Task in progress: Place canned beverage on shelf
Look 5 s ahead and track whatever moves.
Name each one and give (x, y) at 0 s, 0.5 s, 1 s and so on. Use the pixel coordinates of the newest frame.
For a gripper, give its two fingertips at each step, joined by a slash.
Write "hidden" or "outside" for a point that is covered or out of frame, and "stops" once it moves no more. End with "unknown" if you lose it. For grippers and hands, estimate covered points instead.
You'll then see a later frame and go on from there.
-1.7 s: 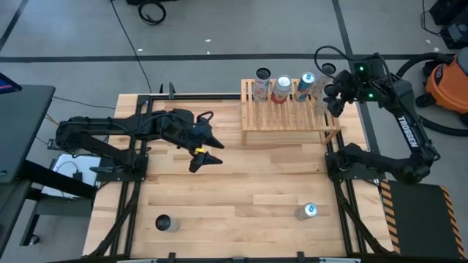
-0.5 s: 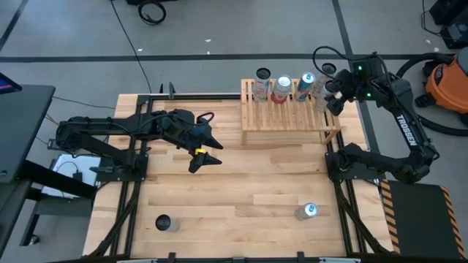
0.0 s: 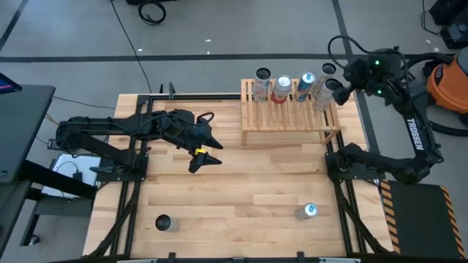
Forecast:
robot's right gripper: (330, 83)/(343, 70) (330, 83)/(345, 72) (333, 84)/(348, 82) (332, 83)/(348, 83) (330, 84)/(347, 83) (322, 84)/(339, 82) (323, 87)/(340, 84) (323, 88)/(339, 84) (322, 92)/(335, 86) (321, 94)/(331, 85) (323, 94)/(331, 84)

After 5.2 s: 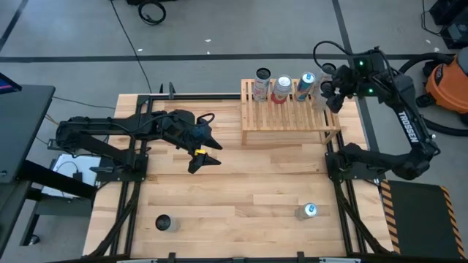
robot's left gripper: (222, 149)/(221, 163) (222, 149)/(221, 163) (222, 149)/(221, 163) (222, 149)/(221, 163) (222, 149)/(221, 163) (222, 149)/(220, 163) (224, 151)/(221, 167) (224, 166)/(219, 183) (224, 168)/(219, 184) (226, 166)/(221, 182) (226, 165)/(222, 181)
robot's right gripper: (321, 94)/(329, 83) (322, 95)/(331, 83) (322, 95)/(331, 84) (322, 93)/(331, 81) (326, 83)/(337, 71) (330, 97)/(340, 85) (339, 124)/(343, 112) (345, 143)/(347, 130) (345, 147)/(346, 132) (345, 148)/(346, 129) (343, 153)/(341, 135)

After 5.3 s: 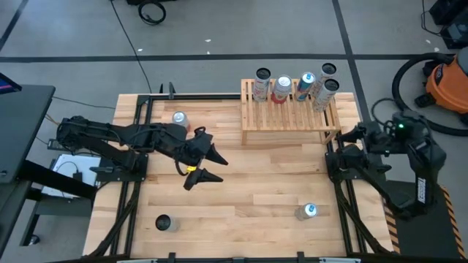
robot's left gripper: (228, 164)/(223, 180) (229, 160)/(226, 176) (229, 156)/(227, 172) (230, 155)/(228, 171) (231, 152)/(229, 167) (231, 145)/(231, 160) stops
robot's right gripper: (337, 155)/(334, 139) (343, 172)/(331, 155) (341, 173)/(329, 156) (337, 180)/(324, 167) (331, 160)/(321, 140) (324, 126)/(328, 105) (324, 120)/(332, 103) (322, 119)/(330, 101) (325, 155)/(317, 133) (347, 173)/(329, 153) (324, 161)/(316, 141)

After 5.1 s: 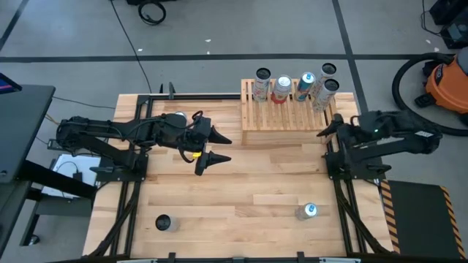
silver can with blue tab: (306, 212) (306, 212) (306, 212) (306, 212) (306, 212) (306, 212) (306, 212) (307, 212) (309, 209) (304, 178) (300, 136)
robot's right gripper: (321, 158)/(316, 137) (320, 171)/(315, 154) (321, 183)/(313, 165) (318, 194)/(311, 175) (319, 213)/(312, 193) (315, 220)/(309, 200) (312, 223)/(307, 203) (310, 220)/(306, 204) (311, 215)/(309, 202) (305, 185)/(305, 171) (302, 144)/(304, 130)

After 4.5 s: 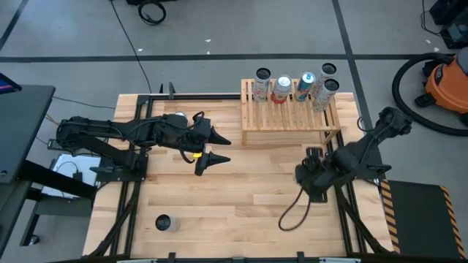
silver can with blue tab: (304, 178) (300, 136) (304, 116) (306, 107) (306, 109) (307, 112) (306, 110) stops
robot's right gripper: (305, 185)/(305, 171) (302, 144)/(304, 130) (305, 121)/(308, 108) (306, 110)/(311, 99) (304, 113)/(310, 103) (304, 116)/(310, 105) (304, 113)/(312, 101) (305, 111)/(313, 99) (305, 104)/(313, 92) (306, 108)/(312, 98) (313, 112)/(317, 106)

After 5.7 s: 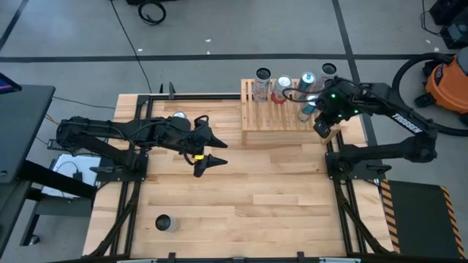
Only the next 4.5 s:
robot's right gripper: (315, 121)/(315, 121) (313, 120)/(313, 120) (309, 120)/(309, 120) (307, 118)/(307, 118) (311, 120)/(311, 120) (313, 127)/(313, 127) (302, 143)/(303, 143) (295, 144)/(295, 144) (293, 142)/(293, 142) (290, 143)/(290, 143)

